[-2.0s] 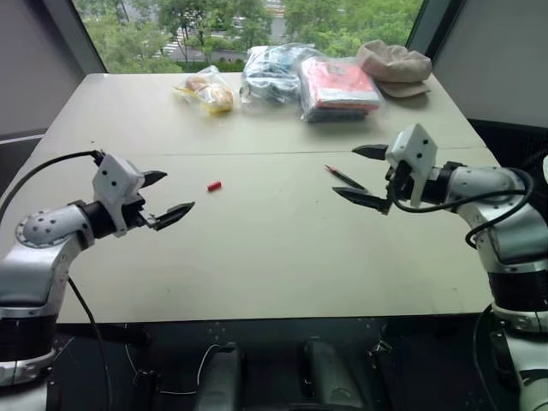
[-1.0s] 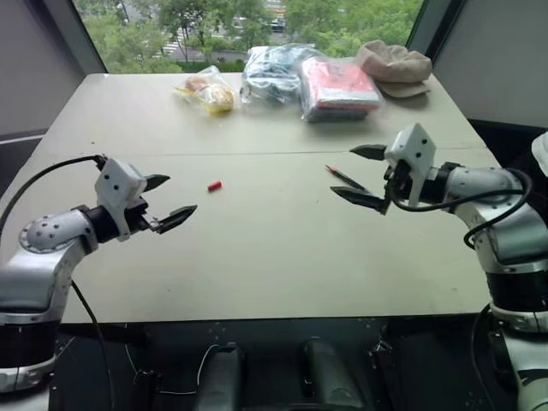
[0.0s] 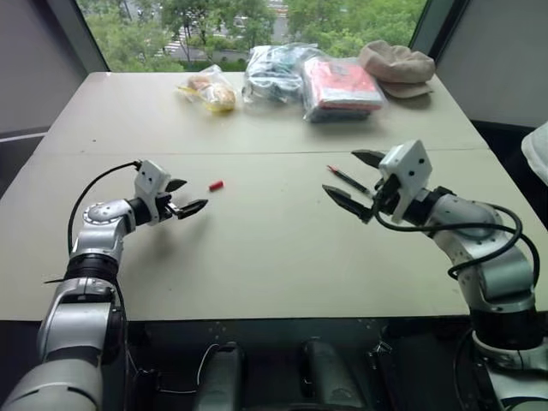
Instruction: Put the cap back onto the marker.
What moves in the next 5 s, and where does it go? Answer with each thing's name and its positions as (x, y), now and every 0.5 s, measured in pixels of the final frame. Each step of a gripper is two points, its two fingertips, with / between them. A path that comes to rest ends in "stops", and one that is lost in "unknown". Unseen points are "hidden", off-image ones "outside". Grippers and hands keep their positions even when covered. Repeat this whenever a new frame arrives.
red marker cap: (216, 186) (216, 186) (216, 186) (217, 186) (221, 187) (222, 189) (231, 202) (238, 205) (235, 208) stops
left gripper: (188, 182)/(208, 200) (205, 176)/(225, 195) (207, 179)/(228, 198) (212, 180)/(229, 195) (221, 183)/(228, 189) (223, 185)/(228, 191) (234, 197)/(237, 204) (241, 201)/(243, 209) (238, 203)/(240, 211) stops
right gripper: (350, 152)/(322, 185) (361, 156)/(330, 187) (363, 154)/(330, 186) (367, 154)/(334, 185) (368, 153)/(335, 185) (367, 152)/(335, 184) (362, 159)/(332, 185) (364, 162)/(338, 182) (356, 171)/(333, 189) (357, 173)/(334, 189) (355, 177)/(336, 189)

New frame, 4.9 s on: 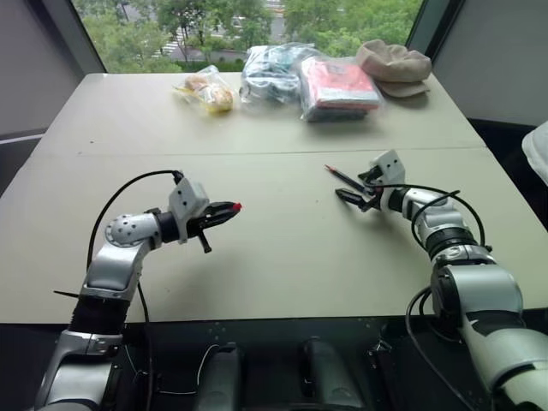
red marker cap: (234, 207) (235, 208) (236, 207) (241, 208) (248, 205) (254, 205) (256, 202) (257, 203) (254, 209) (254, 212) (254, 215)
black marker with red tip: (354, 184) (350, 186) (346, 187) (325, 196) (312, 201) (307, 205) (305, 205) (301, 206) (298, 212) (295, 214) (291, 216)
left gripper: (236, 203)/(239, 211) (238, 204)/(241, 212) (239, 203)/(241, 211) (244, 204)/(246, 212) (252, 201)/(253, 208) (258, 201)/(259, 208) (259, 199)/(260, 205) (261, 199)/(262, 206) (258, 205)/(259, 212) (258, 209)/(259, 215) (258, 212)/(259, 218)
right gripper: (357, 176)/(335, 190) (347, 181)/(342, 185) (343, 182)/(340, 187) (323, 192)/(320, 199) (309, 198)/(307, 205) (305, 201)/(303, 208) (302, 202)/(301, 209) (299, 203)/(298, 210) (296, 207)/(295, 214) (293, 210)/(291, 217) (289, 212)/(288, 220)

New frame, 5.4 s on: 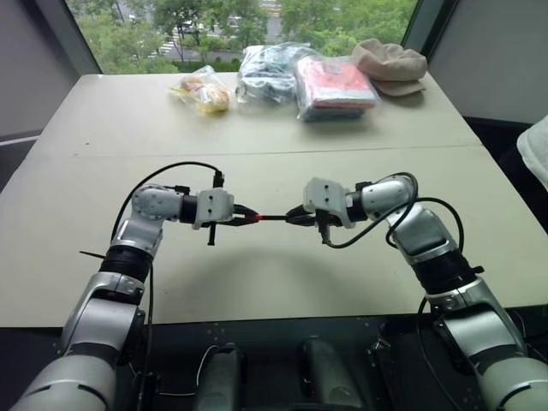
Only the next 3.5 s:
red marker cap: (254, 218) (265, 210) (278, 201) (325, 169) (390, 178) (414, 184) (411, 186) (409, 187)
black marker with red tip: (289, 218) (299, 211) (311, 203) (353, 183) (406, 199) (426, 208) (423, 211) (418, 214)
left gripper: (259, 214)/(259, 221) (250, 208)/(253, 226) (239, 199)/(247, 232) (235, 189)/(252, 223) (257, 184)/(273, 217) (272, 180)/(287, 215) (278, 173)/(292, 212) (279, 169)/(293, 209)
right gripper: (286, 214)/(285, 222) (296, 207)/(295, 215) (308, 199)/(307, 206) (354, 180)/(350, 186) (406, 191)/(402, 196) (426, 198)/(421, 202) (426, 201)/(418, 204) (434, 200)/(412, 209)

